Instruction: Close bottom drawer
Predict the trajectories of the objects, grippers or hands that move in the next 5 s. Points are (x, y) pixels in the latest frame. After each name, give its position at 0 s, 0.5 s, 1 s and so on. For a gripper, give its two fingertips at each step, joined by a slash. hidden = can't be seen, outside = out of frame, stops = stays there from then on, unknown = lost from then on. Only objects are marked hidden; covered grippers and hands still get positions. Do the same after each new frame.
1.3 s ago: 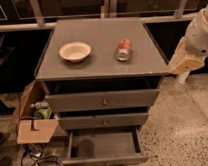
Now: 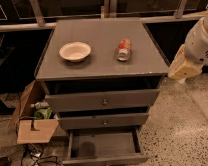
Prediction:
robot gripper: (168, 71)/(169, 76) (162, 95)/(163, 100) (156, 113)/(157, 116) (150, 123)/(151, 127) (144, 129)/(145, 132) (139, 133)/(140, 136) (136, 136)/(137, 139) (134, 144)/(135, 147) (132, 149)/(133, 152) (131, 152)/(131, 155) (130, 155)/(131, 158)

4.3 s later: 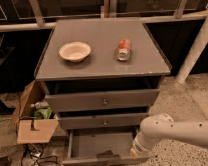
robot gripper: (131, 152)/(131, 155) (130, 154)/(131, 156) (129, 157)/(130, 160) (129, 162)/(130, 165) (128, 164)/(129, 165) (128, 165)/(129, 165) (129, 165)/(130, 165) (129, 165)/(130, 165) (128, 165)/(129, 165) (127, 165)/(128, 165) (127, 163)/(128, 165)

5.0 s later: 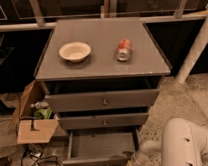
gray wooden drawer: (105, 147) (105, 147) (105, 145) (105, 145) (105, 144) (105, 143) (105, 141) (105, 141) (105, 141) (104, 140) (104, 139)
robot gripper: (127, 163)/(128, 165) (129, 160)/(129, 164) (130, 156)/(130, 160) (129, 156)/(130, 159) (128, 156)/(129, 159) (128, 153)/(129, 156) (129, 151)/(129, 154) (129, 153)/(130, 156) (132, 157)/(132, 160) (129, 153)/(130, 156) (127, 148)/(127, 152)

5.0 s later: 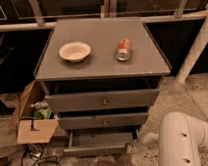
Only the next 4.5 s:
gray wooden drawer: (104, 139) (104, 137) (104, 136) (104, 135) (104, 134) (104, 133) (104, 131) stops
robot gripper: (127, 148)/(127, 152) (125, 146)/(126, 149) (124, 144)/(125, 147) (123, 143)/(124, 146) (122, 141)/(123, 144) (121, 140)/(121, 143) (119, 139)/(119, 142) (116, 136)/(116, 139) stops

